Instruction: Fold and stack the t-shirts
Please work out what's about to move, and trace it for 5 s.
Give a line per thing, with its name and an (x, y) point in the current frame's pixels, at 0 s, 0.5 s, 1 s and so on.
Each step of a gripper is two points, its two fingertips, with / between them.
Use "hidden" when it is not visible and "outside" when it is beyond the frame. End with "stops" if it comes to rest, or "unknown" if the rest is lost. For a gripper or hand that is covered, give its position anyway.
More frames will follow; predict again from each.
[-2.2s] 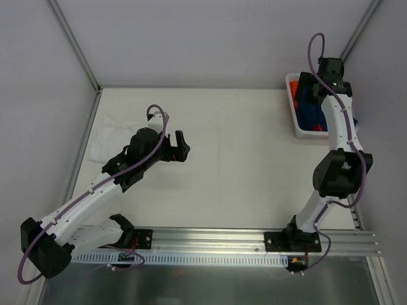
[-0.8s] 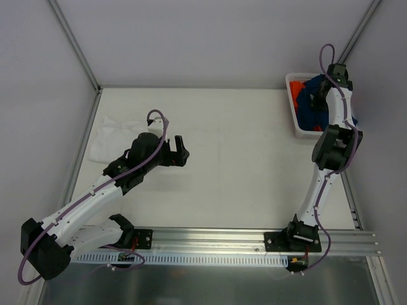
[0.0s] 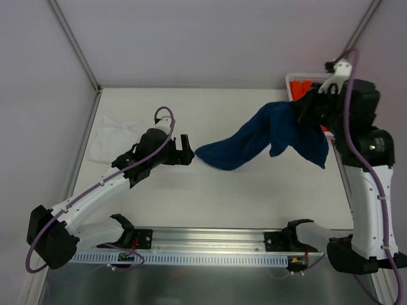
blue t-shirt with cartoon print: (270, 135) (217, 179) (206, 162) (233, 182) (243, 189) (243, 189) (243, 189) (243, 188) (241, 184) (236, 160) (232, 145)
robot's left gripper: (173, 152)/(194, 153) (167, 153)/(188, 154) (163, 152)/(184, 151) (167, 166)/(186, 166) (167, 183)/(183, 182) (175, 177)/(187, 176) (172, 171)/(184, 170) (178, 167)/(186, 167) (183, 162)/(183, 162) (176, 136)/(176, 136) (151, 124)/(152, 124)
robot's right gripper: (291, 105)/(291, 105) (218, 147)/(218, 146) (232, 130)/(232, 130) (269, 176)/(280, 175) (268, 184)/(294, 184) (265, 185)/(291, 185) (263, 182)/(287, 182) (265, 177)/(282, 178) (269, 176)/(269, 176) (279, 130)/(279, 130) (305, 116)/(305, 116)

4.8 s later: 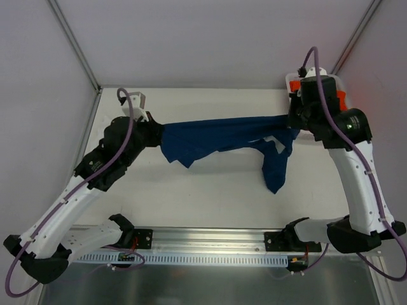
blue t-shirt with cartoon print: (232, 140) (232, 150) (222, 173) stops
robot's left gripper: (162, 125)/(163, 125) (145, 129)/(146, 129) (165, 143)/(165, 143) (154, 143)/(175, 141) (164, 159)/(177, 156) (169, 168)/(183, 165) (169, 167)/(182, 165) (168, 167)/(181, 165) (170, 167)/(179, 166) stops
robot's right gripper: (293, 117)/(293, 117) (317, 122)/(317, 122) (275, 149)/(275, 149) (254, 138)/(266, 137) (260, 136)/(274, 135) (260, 149)/(274, 148) (260, 153)/(274, 152) (255, 156)/(269, 154) (255, 157)/(270, 155) (257, 167)/(270, 165) (263, 168)/(276, 167)

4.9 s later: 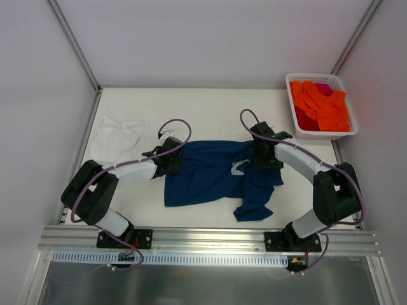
blue t-shirt with cartoon print: (221, 175) (221, 175) (221, 174) (220, 167) (219, 160) (223, 167) (224, 169) (224, 169) (224, 169) (224, 169) (218, 165)
robot's left gripper: (172, 166)/(177, 165) (173, 166)/(176, 166) (172, 163)/(173, 162) (164, 129)/(165, 129) (156, 136)/(161, 136) (156, 146)/(164, 145) (166, 176)/(175, 175) (171, 168)/(180, 167) (173, 167)/(181, 167) (178, 165)/(178, 165) (171, 135)/(171, 135)
robot's right gripper: (262, 169)/(275, 168) (265, 167)/(272, 166) (272, 161)/(272, 161) (293, 127)/(293, 127) (294, 127)/(294, 127) (290, 134)/(290, 134) (284, 142)/(284, 142) (283, 145)/(283, 145) (281, 145)/(281, 145) stops

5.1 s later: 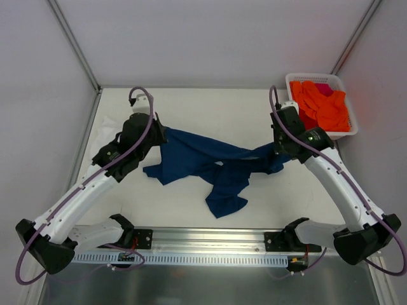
blue t-shirt with cartoon print: (216, 164) (226, 135) (226, 161) (218, 176) (218, 160) (212, 144) stops
robot's left gripper: (164, 128)/(164, 128) (133, 97)/(133, 97) (98, 113)/(98, 114) (113, 105)/(113, 105) (154, 104)/(155, 104) (156, 96)/(160, 95) (148, 76)/(170, 71) (177, 131)/(177, 130) (174, 162)/(193, 159) (171, 172)/(191, 169) (170, 173)/(189, 170)
robot's right gripper: (284, 146)/(284, 146) (328, 95)/(328, 95) (382, 115)/(384, 115) (343, 101)/(344, 101) (274, 90)/(274, 90) (254, 100)/(263, 100) (250, 93)/(269, 91) (253, 130)/(254, 130) (236, 175)/(250, 172) (237, 198)/(250, 196) (239, 203)/(247, 202)

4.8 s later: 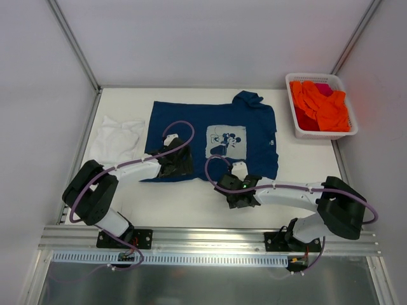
blue t-shirt with cartoon print: (212, 144) (212, 144) (212, 144) (212, 144) (213, 146) (214, 151) (215, 154) stops
robot's left gripper: (170, 173)/(190, 170) (170, 173)/(189, 170) (170, 173)/(189, 170) (170, 174)/(189, 171) (170, 174)/(189, 171) (170, 174)/(189, 171) (170, 173)/(189, 171) (170, 173)/(190, 171) (164, 177)/(185, 175) (154, 178)/(176, 175) (152, 169)/(175, 166)
robot's right gripper: (236, 202)/(249, 199) (246, 203)/(250, 202) (244, 199)/(247, 198) (246, 200)/(246, 200) (240, 200)/(240, 200) (234, 209)/(237, 208) (243, 196)/(243, 196) (261, 187)/(261, 187) (254, 185)/(254, 185) (255, 185)/(255, 185) (260, 180)/(260, 180)

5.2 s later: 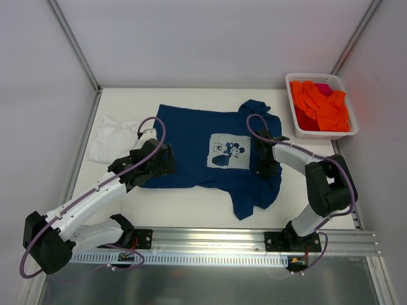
robot's left gripper: (149, 168)/(172, 165) (148, 168)/(171, 165) (155, 141)/(177, 136) (164, 129)/(184, 123) (166, 128)/(186, 123) (166, 127)/(186, 122) (165, 126)/(185, 121) (161, 126)/(181, 121) (156, 127)/(176, 121) (155, 129)/(175, 123) (159, 131)/(178, 124)
robot's right gripper: (265, 178)/(265, 178) (273, 171)/(273, 171) (264, 126)/(282, 129) (254, 112)/(267, 114) (259, 100)/(267, 102) (253, 103)/(259, 106) (251, 104)/(257, 106) (251, 105)/(255, 106) (248, 106)/(248, 106) (248, 97)/(248, 97) (254, 96)/(261, 96)

